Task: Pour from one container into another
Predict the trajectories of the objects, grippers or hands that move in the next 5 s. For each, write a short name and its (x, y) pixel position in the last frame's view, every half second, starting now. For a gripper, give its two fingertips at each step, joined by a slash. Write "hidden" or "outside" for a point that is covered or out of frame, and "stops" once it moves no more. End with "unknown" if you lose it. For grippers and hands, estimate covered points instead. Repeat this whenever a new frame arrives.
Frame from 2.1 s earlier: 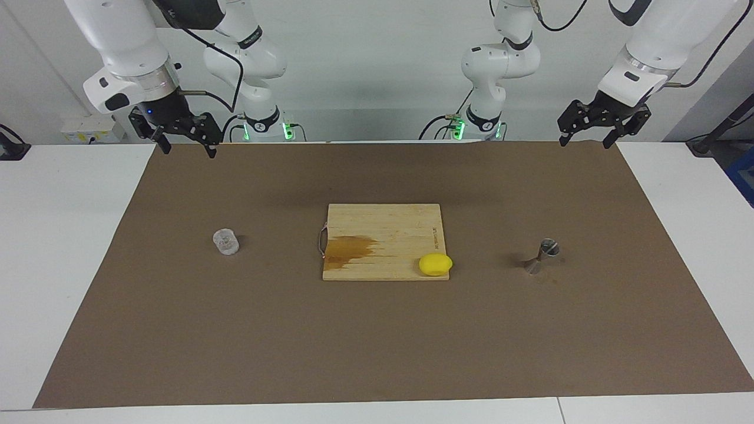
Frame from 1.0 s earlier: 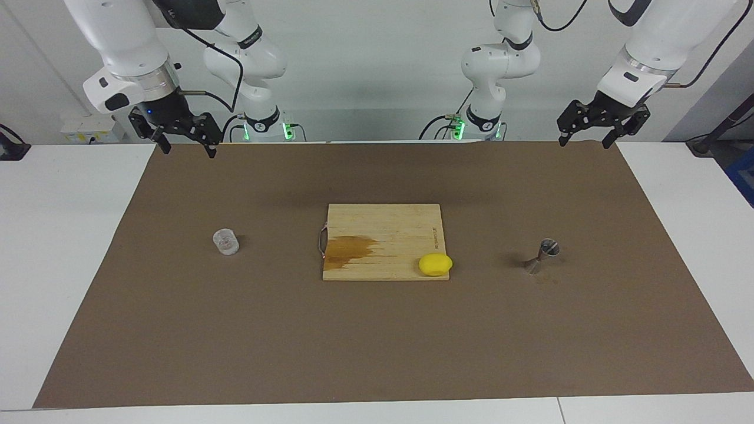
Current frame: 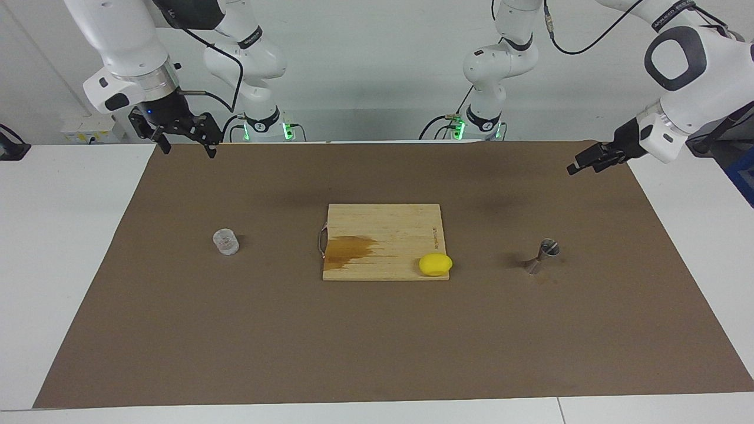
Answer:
robot's left gripper: (572, 171)/(596, 169) (580, 202)/(576, 183) (592, 226)/(566, 201) (579, 238)/(551, 215) (568, 250)/(538, 227) (568, 256)/(539, 233) (565, 258)/(536, 236) (564, 258)/(537, 238) (561, 257)/(538, 241) (554, 256)/(538, 244) (545, 252)/(529, 240)

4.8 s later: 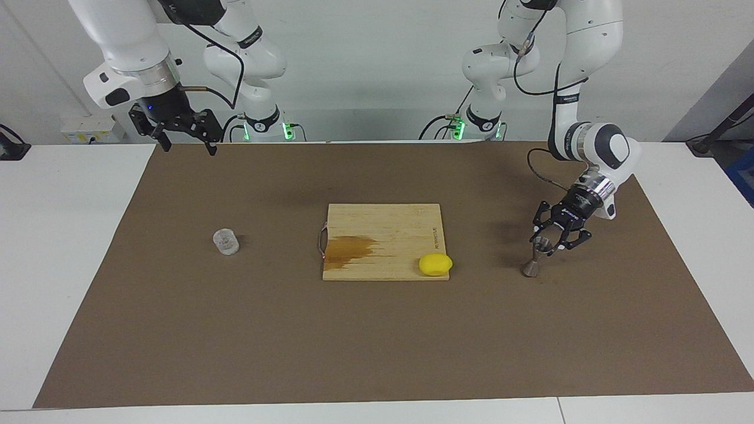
metal jigger: (536, 257) (517, 252) (446, 231) (391, 228) (358, 234) (352, 237) stops
robot's left gripper: (551, 255)/(535, 243) (526, 249)/(512, 235) (460, 229)/(449, 212) (395, 217)/(386, 202) (363, 231)/(355, 217) (355, 232)/(348, 217) (351, 231)/(345, 217) (353, 233)/(347, 219) (355, 235)/(348, 220) (354, 235)/(346, 217) (359, 238)/(346, 212)
robot's right gripper: (170, 148)/(212, 152) (168, 159)/(210, 163) (174, 155)/(203, 173) (189, 169)/(191, 198) (196, 202)/(193, 233) (199, 221)/(195, 251) (213, 231)/(208, 260) (228, 230)/(224, 259) (236, 231)/(232, 257) (233, 237)/(230, 252) (233, 234)/(230, 250)

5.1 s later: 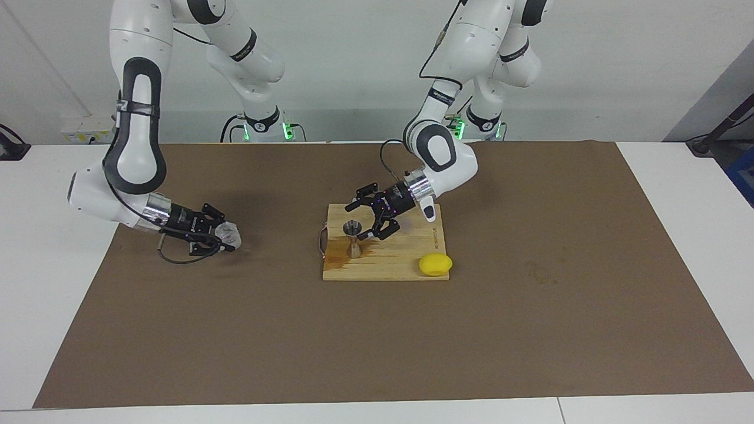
small clear cup: (229, 236) (251, 233) (275, 233) (307, 229) (331, 223) stops
robot's left gripper: (359, 238)/(346, 212) (361, 239)/(348, 213) (363, 240)/(350, 214) (380, 248)/(364, 222) (418, 246)/(405, 219) (464, 242)/(460, 221) (518, 245)/(528, 230) (535, 209)/(568, 205) (570, 165)/(610, 170) (575, 153)/(618, 159) (575, 154)/(616, 159)
robot's right gripper: (236, 233)/(234, 249) (259, 231)/(255, 247) (282, 232)/(276, 249) (316, 228)/(311, 245) (333, 222)/(332, 238) (331, 223)/(333, 237) (331, 224)/(335, 238) stops

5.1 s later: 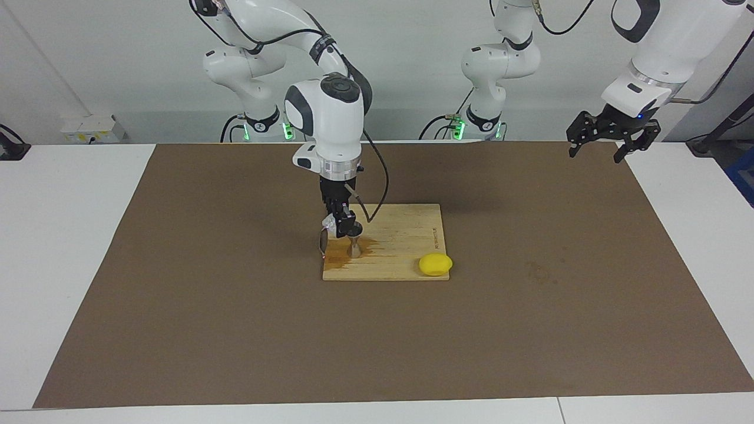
small clear cup: (336, 223) (335, 225) (335, 226) (332, 229) (333, 231) (320, 237) (284, 243) (247, 243) (227, 242) stops
robot's right gripper: (333, 223)/(340, 236) (332, 225)/(338, 238) (332, 225)/(337, 239) (333, 228)/(336, 242) (331, 232)/(334, 247) (321, 236)/(322, 251) (285, 243)/(283, 260) (253, 243)/(250, 258) (231, 241)/(228, 255) stops

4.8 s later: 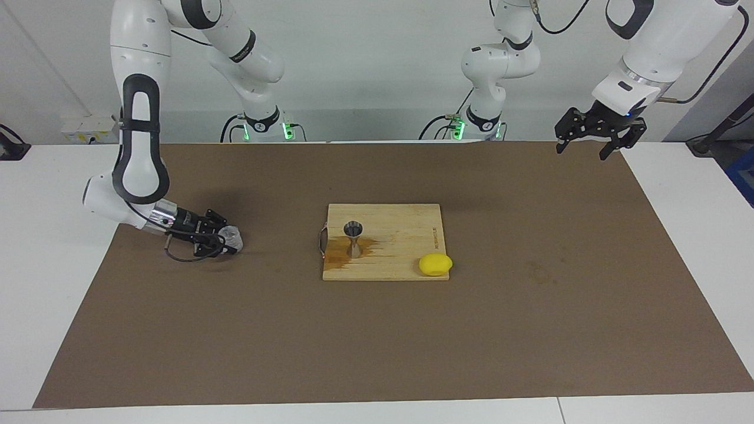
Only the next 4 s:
robot's right gripper: (238, 238)/(236, 251) (227, 234)/(220, 259) (209, 227)/(207, 250) (212, 223)/(231, 239) (219, 219)/(251, 225) (193, 177)/(231, 182) (175, 156)/(215, 161) (179, 159)/(221, 163) (179, 160)/(221, 163)

